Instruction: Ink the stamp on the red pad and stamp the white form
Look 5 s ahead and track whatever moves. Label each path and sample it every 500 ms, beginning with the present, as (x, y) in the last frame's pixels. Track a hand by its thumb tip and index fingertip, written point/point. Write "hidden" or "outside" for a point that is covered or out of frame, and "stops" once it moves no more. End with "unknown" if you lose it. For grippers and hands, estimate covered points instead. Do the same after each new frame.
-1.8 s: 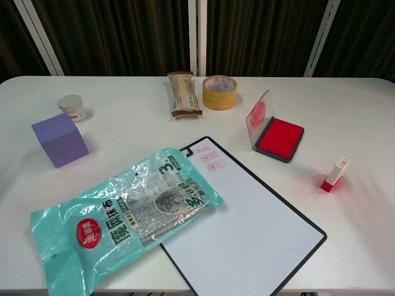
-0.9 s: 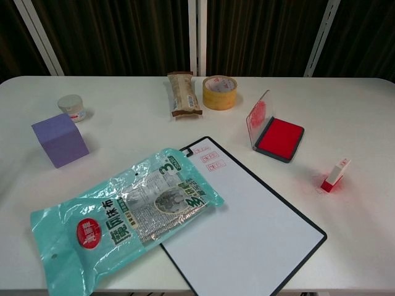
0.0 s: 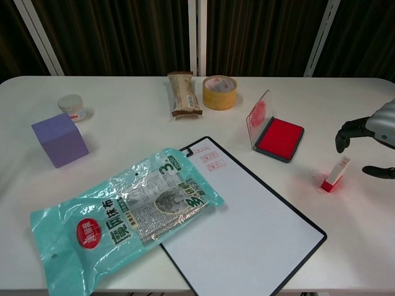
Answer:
white stamp with red base: (335, 175) (335, 175) (335, 175) (334, 174) (329, 156) (321, 133) (307, 130) (295, 129) (290, 131) (287, 130) (283, 130)
grey robot hand with black fingers: (364, 170)/(340, 151) (348, 175)/(333, 157) (341, 176)/(332, 160) (339, 176)/(334, 161) (334, 159)/(333, 145) (325, 136)/(325, 124) (309, 130)/(301, 123) (297, 129)/(288, 122) (291, 132)/(283, 125) (288, 130)/(280, 123) (284, 131)/(276, 123)

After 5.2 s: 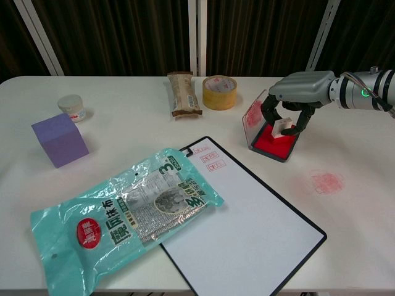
white stamp with red base: (281, 131) (282, 131) (286, 117) (281, 133) (246, 155) (239, 153) (232, 159) (229, 162) stops
grey robot hand with black fingers: (282, 133)/(275, 125) (281, 135)/(275, 127) (286, 120)/(278, 112) (283, 135)/(273, 126) (246, 159)/(238, 150) (241, 155)/(232, 147) (233, 161)/(224, 153) (231, 163)/(222, 156) (230, 164)/(222, 157) (229, 166)/(221, 158) (228, 168)/(220, 160)

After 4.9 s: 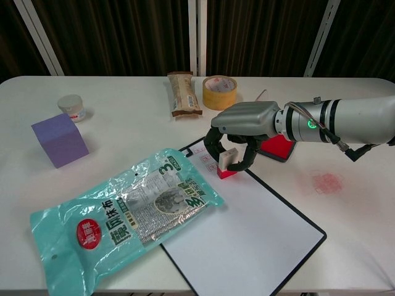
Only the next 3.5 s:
white stamp with red base: (228, 163) (228, 163) (223, 144) (280, 149) (315, 166) (325, 173) stops
grey robot hand with black fingers: (228, 168)/(220, 160) (228, 168)/(220, 161) (223, 149)/(215, 140) (281, 153)/(272, 144) (317, 170)/(308, 162) (326, 178)/(317, 169) (327, 179)/(317, 168) (329, 179)/(311, 163)

